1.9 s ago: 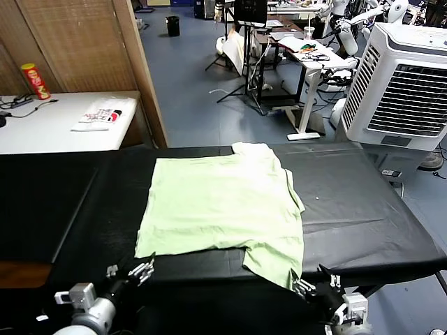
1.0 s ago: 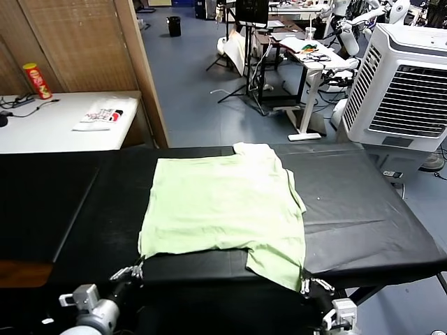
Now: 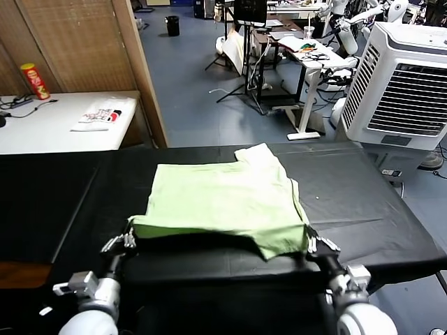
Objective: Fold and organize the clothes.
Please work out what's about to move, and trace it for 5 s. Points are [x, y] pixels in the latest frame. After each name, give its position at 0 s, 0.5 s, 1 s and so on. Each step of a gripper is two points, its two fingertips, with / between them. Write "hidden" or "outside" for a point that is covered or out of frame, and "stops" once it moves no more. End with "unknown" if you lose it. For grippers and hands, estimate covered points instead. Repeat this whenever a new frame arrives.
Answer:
light green shirt: [227, 201] [225, 197] [223, 195] [223, 195] [223, 196] [222, 199] [221, 214] [219, 226] stops
robot's left gripper: [133, 223]/[135, 222] [137, 216]/[139, 216] [138, 215]/[143, 215] [130, 226]/[156, 225] [136, 235]/[157, 233] [139, 234]/[142, 234] [131, 250]/[133, 250] [118, 267]/[132, 269] [105, 236]/[135, 235] [137, 186]/[160, 185] [141, 183]/[162, 181]
robot's right gripper: [298, 214]/[296, 214] [291, 200]/[289, 201] [299, 192]/[284, 194] [307, 213]/[282, 221] [293, 226]/[290, 227] [300, 229]/[298, 229] [305, 252]/[303, 252] [317, 262]/[292, 271] [322, 203]/[295, 210] [306, 160]/[282, 163] [282, 164]/[261, 166]

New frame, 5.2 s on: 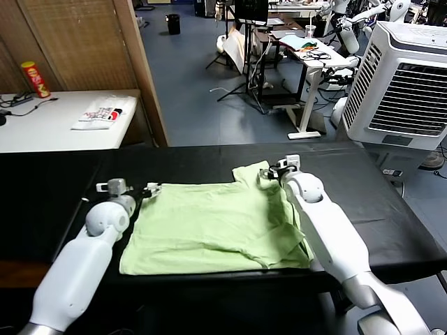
light green shirt: [219, 227] [219, 227] [217, 226] [214, 225] [212, 231] [212, 240] [213, 243] [213, 243] [213, 243] [213, 242] [209, 240]
robot's left gripper: [141, 185]/[162, 183] [150, 186]/[156, 186] [150, 183]/[151, 183] [141, 181]/[143, 181] [127, 193]/[129, 193] [122, 217]/[125, 217] [125, 238]/[127, 238] [112, 234]/[135, 236] [117, 224]/[142, 221] [124, 228]/[142, 225] [130, 219]/[132, 219]
robot's right gripper: [280, 167]/[260, 169] [272, 169]/[264, 170] [270, 163]/[268, 163] [279, 163]/[278, 163] [291, 195]/[289, 196] [294, 216]/[291, 217] [293, 230]/[291, 230] [304, 217]/[280, 223] [292, 201]/[268, 206] [280, 202]/[269, 204] [279, 201]/[277, 201]

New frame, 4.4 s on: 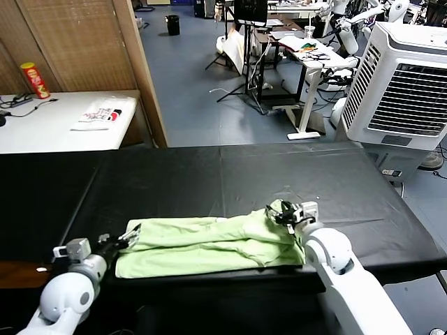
light green shirt: [213, 243] [210, 240] [207, 237] [204, 236] [202, 235] [200, 234] [142, 230] [166, 229] [179, 228] [184, 230] [185, 230]
robot's left gripper: [120, 229]/[142, 225] [131, 220]/[133, 220] [125, 217]/[133, 216] [110, 224]/[135, 219] [117, 243]/[141, 238] [123, 236]/[125, 236] [63, 222]/[66, 222] [137, 222]/[140, 222] [192, 219]/[195, 218] [198, 218]/[208, 217] [170, 218]/[194, 213]
robot's right gripper: [281, 202]/[267, 205] [279, 201]/[276, 201] [282, 200]/[273, 201] [291, 204]/[266, 210] [288, 207]/[263, 213] [290, 206]/[264, 212] [295, 208]/[269, 214] [296, 216]/[270, 221] [293, 220]/[267, 225] [285, 218]/[259, 224] [244, 213]/[220, 224]

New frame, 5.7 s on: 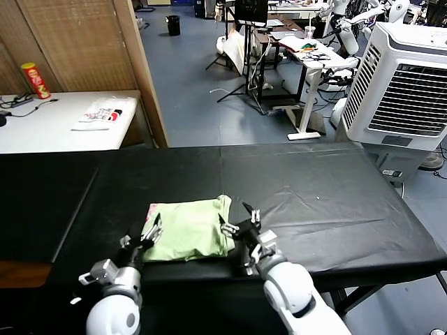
light green shirt: [188, 230] [188, 230] [188, 230] [161, 227] [110, 220] [95, 216] [119, 211] [143, 215] [165, 226] [178, 229] [196, 226]
robot's left gripper: [139, 226]/[162, 218] [139, 232]/[160, 221] [147, 231]/[154, 227] [137, 222]/[139, 222] [73, 207]/[76, 207] [49, 187]/[53, 187] [127, 193]/[130, 193] [188, 205]/[195, 206] [174, 208]/[203, 211] [153, 210]/[182, 210] [146, 214]/[174, 214]
robot's right gripper: [242, 205]/[218, 216] [246, 203]/[221, 213] [247, 204]/[221, 214] [257, 206]/[231, 216] [270, 211]/[244, 220] [269, 214]/[243, 222] [280, 219]/[253, 226] [276, 220]/[250, 226] [241, 228]/[217, 233] [219, 235]/[210, 237] [249, 214]/[246, 215]

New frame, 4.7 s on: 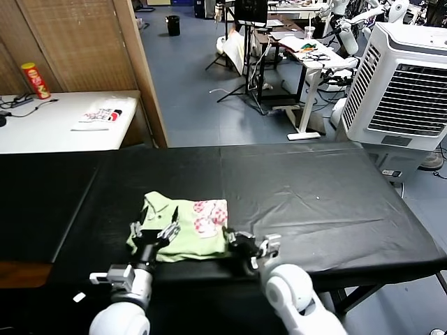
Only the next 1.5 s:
light green shirt: [181, 228] [206, 224] [210, 223] [210, 223]
robot's left gripper: [150, 212]/[179, 212] [145, 216]/[174, 217] [137, 229]/[165, 232] [105, 267]/[136, 265]
robot's right gripper: [220, 232]/[218, 232] [269, 208]/[256, 213] [311, 229]/[281, 237] [326, 273]/[292, 276]

